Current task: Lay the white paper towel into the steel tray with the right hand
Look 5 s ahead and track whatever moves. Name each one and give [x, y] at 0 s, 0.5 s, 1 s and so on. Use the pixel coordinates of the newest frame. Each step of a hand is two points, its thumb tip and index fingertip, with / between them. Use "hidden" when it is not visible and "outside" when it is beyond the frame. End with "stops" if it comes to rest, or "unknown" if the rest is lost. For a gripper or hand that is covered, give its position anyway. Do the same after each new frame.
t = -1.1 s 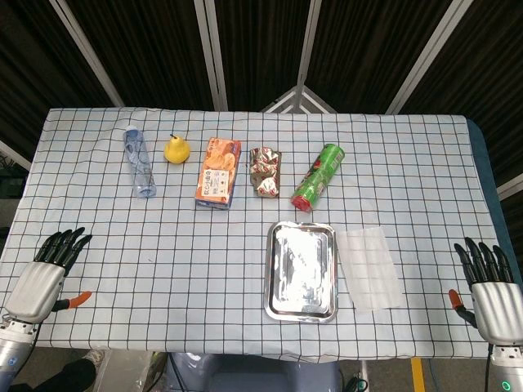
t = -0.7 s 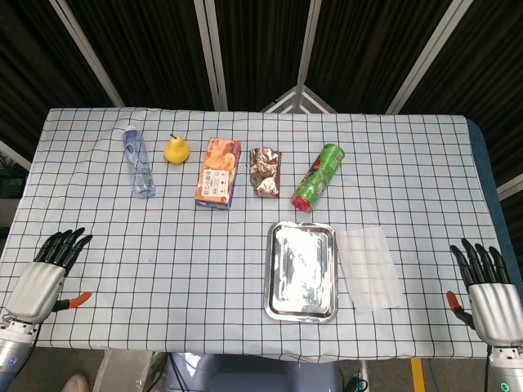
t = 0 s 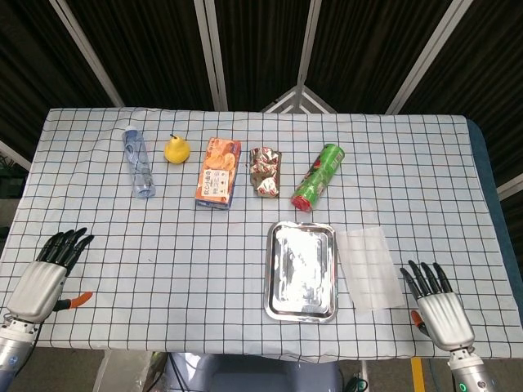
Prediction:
white paper towel: [369, 268] [369, 268] [369, 268] [369, 267] [364, 262] [357, 259] [335, 261] [311, 267] [304, 270] [306, 274] [303, 275]
right robot hand: [413, 311]/[401, 269] [407, 305]/[396, 268] [405, 309]/[395, 273] [399, 305]/[395, 287] [394, 300]/[394, 295] [385, 295]/[386, 292] [365, 285]/[367, 283] [344, 285]/[346, 283] [335, 301]/[337, 298] [336, 313]/[337, 310] [330, 315]/[331, 313]

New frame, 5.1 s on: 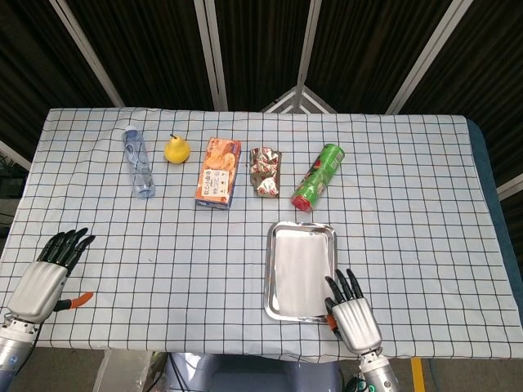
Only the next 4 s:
right robot hand: [328, 315]/[330, 313] [324, 318]/[324, 314] [322, 319]/[311, 291] [324, 321]/[312, 282] [332, 318]/[315, 284] [331, 318]/[314, 287] [329, 316]/[312, 286] [330, 314]/[312, 283] [328, 313]/[310, 280]

